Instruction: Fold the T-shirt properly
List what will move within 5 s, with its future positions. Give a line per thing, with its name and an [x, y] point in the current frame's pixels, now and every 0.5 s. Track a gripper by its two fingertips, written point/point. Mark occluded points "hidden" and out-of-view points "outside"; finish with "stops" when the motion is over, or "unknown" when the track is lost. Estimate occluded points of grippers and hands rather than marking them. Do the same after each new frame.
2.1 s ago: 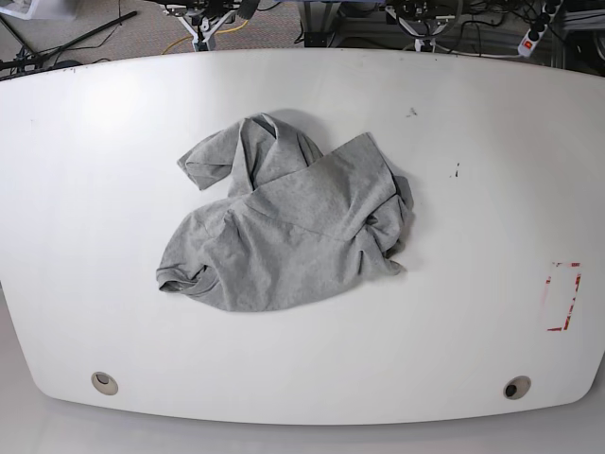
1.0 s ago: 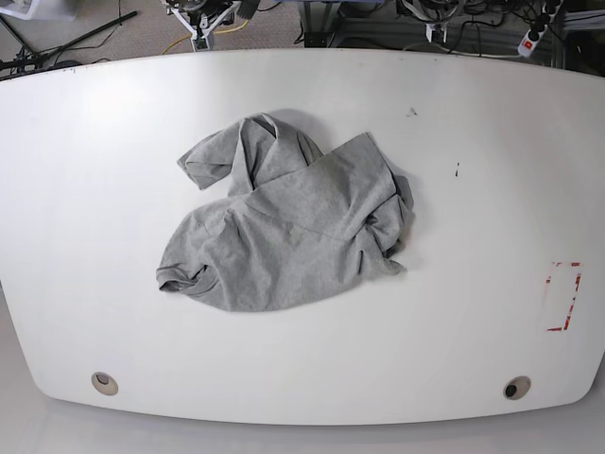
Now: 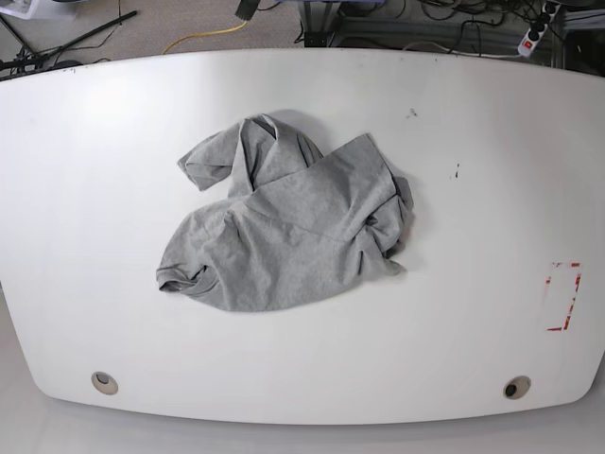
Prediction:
grey T-shirt: [287, 220] [287, 220] [287, 220] [287, 220] [287, 220] [287, 220] [287, 220] [287, 220] [287, 220] [275, 227] [262, 236]
robot's left gripper: outside outside [496, 25]/[459, 19] [497, 63]/[457, 57] [502, 74]/[450, 70] [506, 105]/[454, 100] [504, 117]/[452, 112] [505, 122]/[453, 116] [498, 142]/[447, 136] [463, 187]/[411, 175] [436, 201]/[390, 187]
robot's right gripper: outside outside [175, 38]/[165, 38] [170, 123]/[159, 123] [194, 189]/[165, 195] [211, 223]/[185, 228] [244, 235]/[218, 237] [255, 242]/[231, 242] [241, 247]/[240, 247] [198, 325]/[197, 325] [169, 363]/[168, 364]

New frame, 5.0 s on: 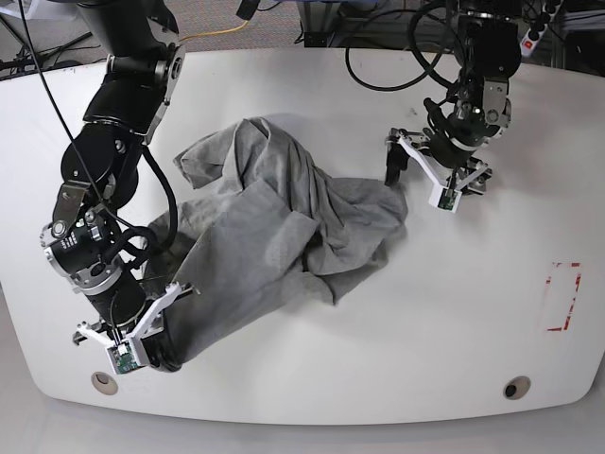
grey T-shirt: [262, 236] [259, 237] [262, 245] [287, 298] [319, 353] [355, 389] [317, 311] [321, 249] [326, 227] [327, 219] [327, 218]
robot's left gripper: [436, 201]/[390, 187] [413, 219]/[369, 206] [396, 223]/[394, 222] [453, 274]/[451, 273] [536, 361]/[533, 361] [595, 378]/[592, 378] [568, 276]/[566, 276] [555, 199]/[553, 199] [545, 153]/[543, 152] [550, 143]/[513, 125] [576, 131]/[538, 119]
robot's right gripper: [169, 363]/[168, 364] [157, 368]/[156, 368] [146, 373]/[144, 374] [123, 426]/[122, 426] outside outside [98, 333]/[97, 333] [114, 215]/[113, 215] [127, 167]/[126, 167] [145, 159]/[108, 164] [116, 115]/[80, 111]

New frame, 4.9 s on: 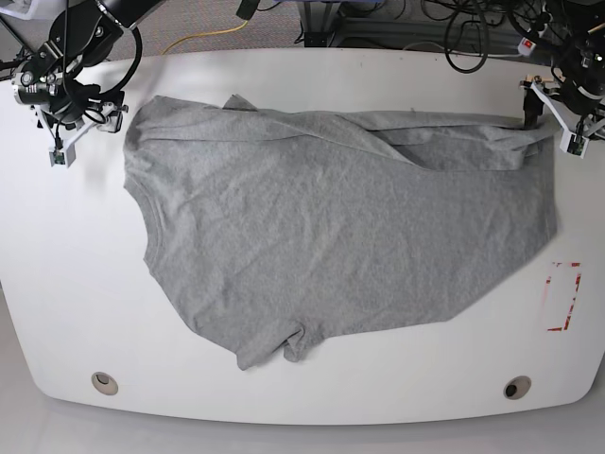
grey T-shirt: [327, 219] [327, 217] [328, 217] [328, 217] [328, 217] [328, 217] [328, 217] [328, 218] [327, 223] [328, 231] [328, 235]
robot's left gripper: [572, 143]/[533, 129] [587, 145]/[547, 134] [587, 149]/[546, 138] [587, 156]/[547, 146] [555, 170]/[516, 159] [549, 160]/[512, 149] [522, 156]/[521, 156] [534, 172]/[533, 171] [536, 195]/[535, 194] [544, 230]/[543, 230] [547, 232]/[547, 232]
robot's right gripper: [114, 126]/[79, 122] [148, 118]/[118, 111] [165, 121]/[137, 115] [160, 109]/[149, 107] [158, 107]/[157, 107] [158, 107]/[157, 106] [158, 107]/[157, 107] [156, 116]/[154, 115] [132, 146]/[131, 146] [132, 187]/[130, 187] [129, 209]/[127, 209]

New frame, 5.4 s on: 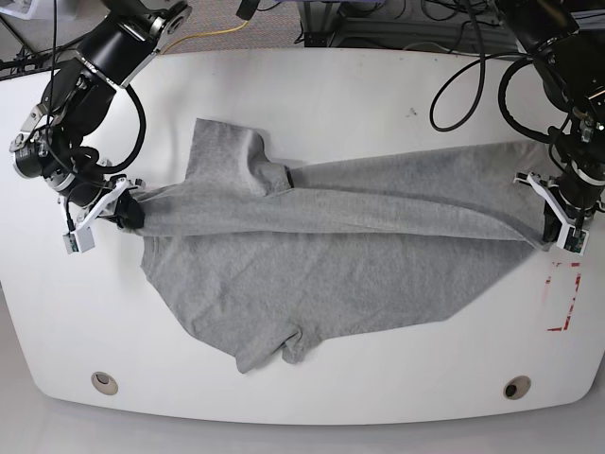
grey T-shirt: [329, 238] [329, 238] [327, 236] [325, 236] [327, 247] [353, 291] [382, 359] [390, 394] [352, 379] [294, 296] [277, 269]
robot's left gripper: [550, 243]/[549, 243] [550, 241]/[549, 241] [543, 217]/[542, 217] [538, 195]/[537, 195] [527, 277]/[526, 276] [532, 346]/[531, 346] [587, 435]/[586, 435] outside outside [576, 360]/[576, 360] [565, 253]/[564, 252]
robot's right gripper: [136, 224]/[134, 225] [137, 224]/[136, 224] [143, 169]/[142, 169] [149, 162]/[148, 162] [122, 241]/[121, 241] [99, 323]/[98, 323] [81, 426]/[79, 426] outside [49, 426]/[48, 426] [79, 308]/[77, 309] [89, 229]/[87, 229]

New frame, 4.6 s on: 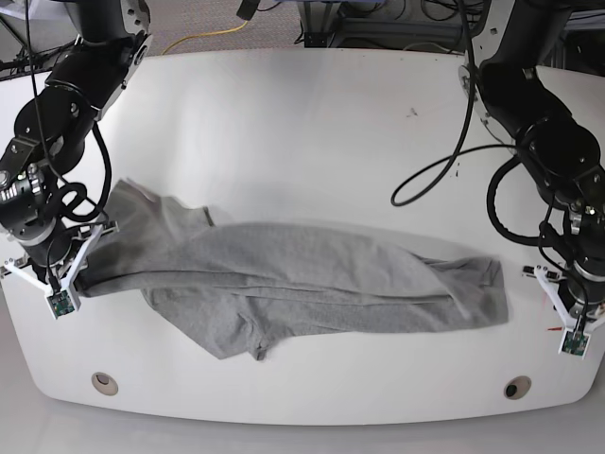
grey T-shirt: [282, 276] [276, 268] [276, 268] [276, 268] [276, 268] [276, 268] [277, 267] [294, 253] [311, 230] [324, 207] [329, 191]
robot's left gripper: [573, 336]/[572, 335] [557, 241]/[556, 241] [505, 250]/[466, 234] [452, 276]/[415, 264] [456, 279]/[419, 273] [458, 265]/[423, 259] [441, 273]/[440, 273] [476, 264]/[475, 264] [509, 176]/[508, 176] [544, 111]/[543, 111] [563, 90]/[562, 89]
robot's right gripper: [81, 288]/[80, 289] [93, 220]/[92, 220] [101, 206]/[100, 207] [102, 212]/[100, 212] [110, 211]/[108, 211] [110, 210]/[109, 211] [110, 210]/[109, 211] [106, 206]/[104, 207] [107, 171]/[105, 171] [125, 112]/[123, 112] [132, 71]/[131, 71]

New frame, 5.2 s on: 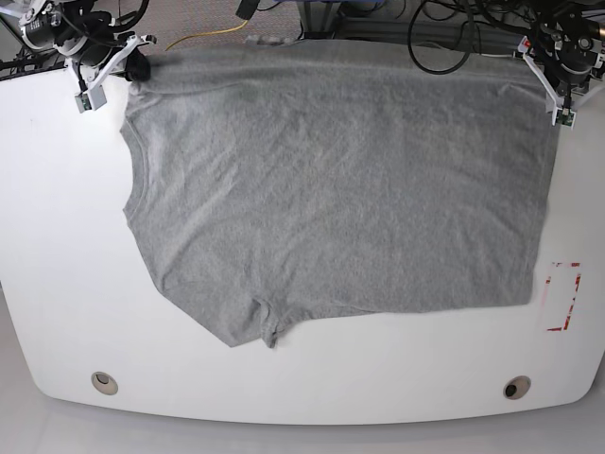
grey T-shirt: [331, 184] [331, 192] [329, 201] [327, 209] [325, 215] stops
robot's left gripper: [562, 94]/[561, 94] [573, 150]/[572, 150] [569, 188]/[568, 188] [550, 214]/[549, 214] [556, 233]/[523, 225] [563, 214]/[534, 206] [570, 208]/[540, 199] [568, 198]/[538, 188] [569, 198]/[539, 188] [566, 192]/[536, 182] [564, 188]/[535, 178]
robot's right gripper: [140, 75]/[138, 75] [147, 101]/[146, 101] [148, 148]/[146, 148] [151, 160]/[150, 160] [160, 147]/[123, 145] [197, 110]/[170, 105] [223, 102]/[198, 101] [207, 110]/[206, 110] [184, 173]/[184, 173] [176, 217]/[175, 217] [188, 242]/[187, 243]

